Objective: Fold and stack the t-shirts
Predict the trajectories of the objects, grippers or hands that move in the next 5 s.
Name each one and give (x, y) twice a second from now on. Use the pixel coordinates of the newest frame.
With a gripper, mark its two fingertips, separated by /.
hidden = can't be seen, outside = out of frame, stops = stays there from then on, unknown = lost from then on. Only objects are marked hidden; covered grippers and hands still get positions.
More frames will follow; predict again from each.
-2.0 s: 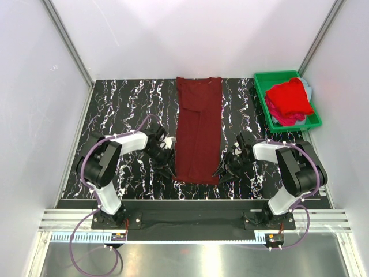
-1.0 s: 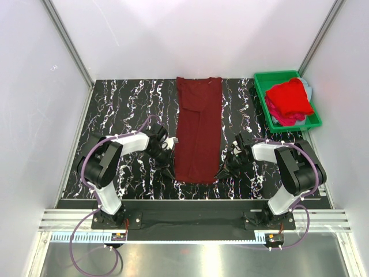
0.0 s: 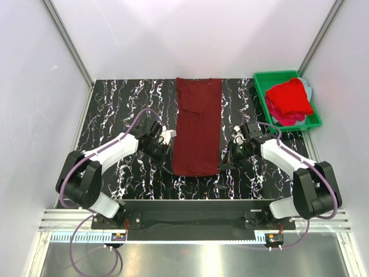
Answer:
dark red t-shirt: (198, 128) (199, 123) (200, 119) (200, 116) (200, 114) stops
robot's left gripper: (172, 173)/(172, 173) (174, 165)/(174, 165) (181, 146)/(181, 146) (177, 128)/(177, 128) (179, 123)/(179, 123) (176, 120)/(180, 121) (170, 113)/(177, 113) (184, 131)/(189, 130) (185, 132)/(190, 131) (181, 135)/(187, 134) (174, 135)/(182, 134)
robot's right gripper: (219, 168)/(219, 168) (226, 156)/(226, 156) (225, 143)/(225, 143) (222, 121)/(222, 121) (220, 116)/(220, 116) (217, 113)/(221, 115) (216, 102)/(223, 105) (201, 108)/(208, 111) (196, 116)/(202, 119) (201, 102)/(208, 105) (218, 123)/(224, 127)

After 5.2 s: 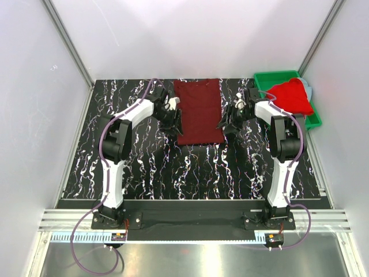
dark red t-shirt: (199, 113) (199, 113) (199, 113) (199, 113) (198, 113) (197, 113) (197, 110) (197, 107) (197, 107) (197, 109) (196, 105)
robot's left gripper: (175, 135)/(183, 135) (176, 139)/(184, 137) (181, 140)/(188, 138) (182, 141)/(182, 141) (179, 140)/(179, 140) (177, 132)/(177, 132) (177, 126)/(177, 126) (176, 119)/(176, 119) (177, 112)/(177, 112) (176, 109)/(176, 109) (173, 93)/(175, 93)
robot's right gripper: (217, 128)/(223, 132) (218, 136)/(224, 141) (219, 138)/(224, 141) (221, 140)/(221, 140) (221, 137)/(221, 137) (222, 134)/(222, 134) (221, 119)/(221, 119) (221, 110)/(221, 110) (219, 103)/(219, 103) (216, 99)/(216, 99) (213, 89)/(213, 89)

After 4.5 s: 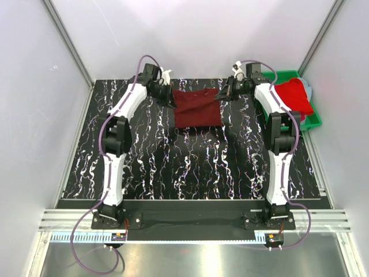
robot's left gripper: (176, 107)/(176, 107) (173, 93)/(175, 93) (164, 86)/(178, 88) (164, 83)/(176, 83) (176, 98)/(186, 96) (184, 93)/(195, 91) (171, 82)/(182, 81) (160, 93)/(170, 89) (165, 100)/(174, 95) (172, 98)/(180, 94) (181, 100)/(183, 99)
robot's right gripper: (216, 98)/(216, 98) (213, 89)/(214, 89) (211, 86)/(220, 89) (205, 83)/(211, 87) (198, 96)/(204, 101) (197, 103)/(204, 109) (198, 106)/(205, 110) (198, 104)/(205, 109) (199, 103)/(206, 108) stops

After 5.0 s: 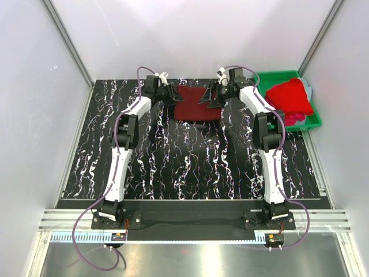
dark red t-shirt: (198, 104) (174, 104) (148, 107) (123, 108) (111, 108) (107, 107) (104, 106) stops
robot's left gripper: (181, 100)/(183, 100) (163, 100)/(163, 100) (131, 100)/(131, 100) (106, 104)/(106, 104) (95, 104)/(95, 104) (91, 103)/(91, 103) (88, 102)/(88, 102) (87, 102)/(87, 102) (78, 101)/(93, 101) (97, 75)/(115, 75) (147, 110)/(163, 109)
robot's right gripper: (200, 102)/(208, 107) (211, 97)/(219, 102) (220, 93)/(228, 98) (222, 91)/(230, 96) (222, 93)/(230, 98) (223, 93)/(232, 98) (223, 93)/(232, 98) (223, 95)/(232, 100) (223, 95)/(232, 100) (225, 94)/(235, 99) (264, 82)/(281, 85)

